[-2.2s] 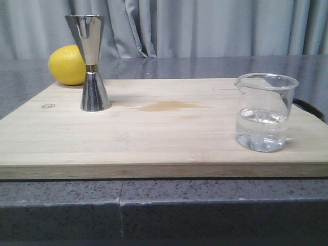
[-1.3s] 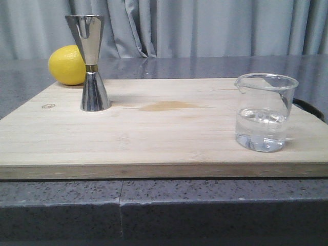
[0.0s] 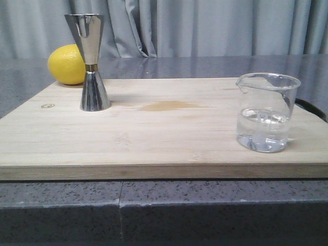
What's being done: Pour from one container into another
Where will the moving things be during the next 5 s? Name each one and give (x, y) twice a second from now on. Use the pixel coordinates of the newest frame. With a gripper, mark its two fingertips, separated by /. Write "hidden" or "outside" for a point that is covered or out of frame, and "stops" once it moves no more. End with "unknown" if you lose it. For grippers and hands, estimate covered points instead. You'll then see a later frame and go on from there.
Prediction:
steel double-cone jigger: (89, 63) (89, 63) (89, 63) (89, 63) (89, 63) (89, 63) (89, 63) (91, 63) (93, 59) (88, 38) (79, 14)
robot's left gripper: outside outside outside (2, 31)/(41, 31) (41, 46)/(80, 53) (69, 69)/(106, 75) (87, 57)/(124, 60) (102, 69)/(125, 72) (109, 64)/(117, 65) (103, 34)/(111, 34) (93, 12)/(102, 11)

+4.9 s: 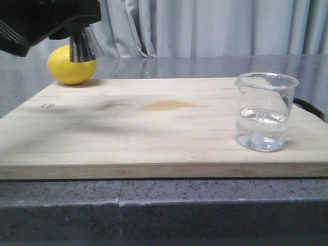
steel double-cone jigger: (78, 14) (79, 17) (79, 17) (79, 17) (79, 17) (79, 17) (82, 19) (94, 29) (115, 46) (135, 52) (143, 51)
clear glass beaker: (264, 112) (264, 112) (264, 112) (264, 111) (262, 110) (262, 110) (250, 94) (222, 43) (204, 0) hidden hidden
robot's left gripper: (93, 11)/(101, 10) (93, 15)/(102, 14) (94, 15)/(102, 14) (94, 15)/(102, 14) (94, 15)/(102, 14) (94, 15)/(102, 14) (94, 16)/(102, 14) (112, 27)/(121, 26) (136, 53)/(144, 52) (158, 56)/(165, 56) (167, 56)/(175, 56)
robot's right gripper: outside outside outside (291, 83)/(325, 74) (258, 81)/(291, 71) (245, 83)/(273, 74) (247, 80)/(270, 73) outside outside outside outside

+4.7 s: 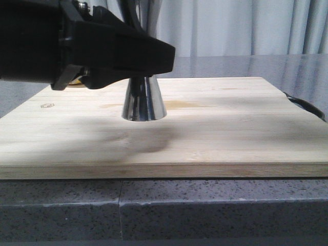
steel double-cone jigger: (141, 52) (143, 51) (139, 54) (136, 56) stops
robot's left gripper: (165, 57)/(173, 57) (167, 56)/(175, 56) (158, 59)/(165, 59) (161, 60)/(168, 61) (163, 59)/(170, 60) (163, 59)/(170, 60) (161, 62)/(168, 63) stops

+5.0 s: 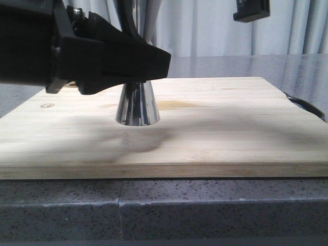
clear glass beaker: hidden hidden hidden hidden hidden hidden hidden hidden (197, 0) (216, 9) (221, 49)
robot's right gripper: outside outside outside outside outside outside outside outside outside outside (221, 34)/(240, 29)

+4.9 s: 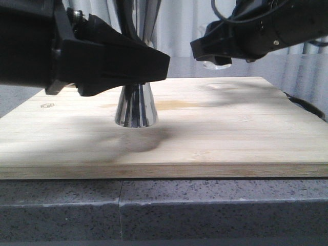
steel double-cone jigger: (137, 58) (136, 58) (135, 58) (135, 58) (135, 58) (135, 58) (135, 58) (134, 57) (124, 45) (98, 23) (113, 49)
clear glass beaker: (217, 47) (242, 63) (258, 77) (260, 86) (260, 90) stops
robot's left gripper: (160, 64)/(167, 65) (159, 63)/(165, 65) (159, 63)/(165, 65) (159, 63)/(165, 65) (159, 63)/(165, 65) (159, 64)/(165, 65) (159, 64)/(165, 65) (159, 64)/(165, 65) (143, 45)/(149, 46) (117, 32)/(123, 32) (133, 63)/(138, 64)
robot's right gripper: (220, 30)/(240, 25) (234, 51)/(255, 46) (261, 56)/(284, 50) (252, 68)/(273, 60) (258, 73)/(279, 64) (257, 66)/(279, 57) (256, 61)/(281, 51) (248, 53)/(288, 43) outside outside outside

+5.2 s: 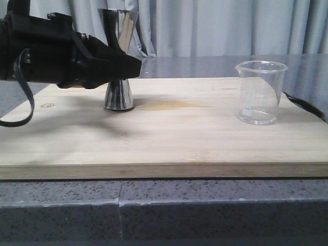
robot's left gripper: (135, 67)/(140, 68) (139, 69)/(144, 70) (139, 69)/(144, 70) (139, 69)/(144, 70) (136, 68)/(148, 70) (120, 74)/(142, 80) (107, 58)/(130, 56) outside outside outside outside

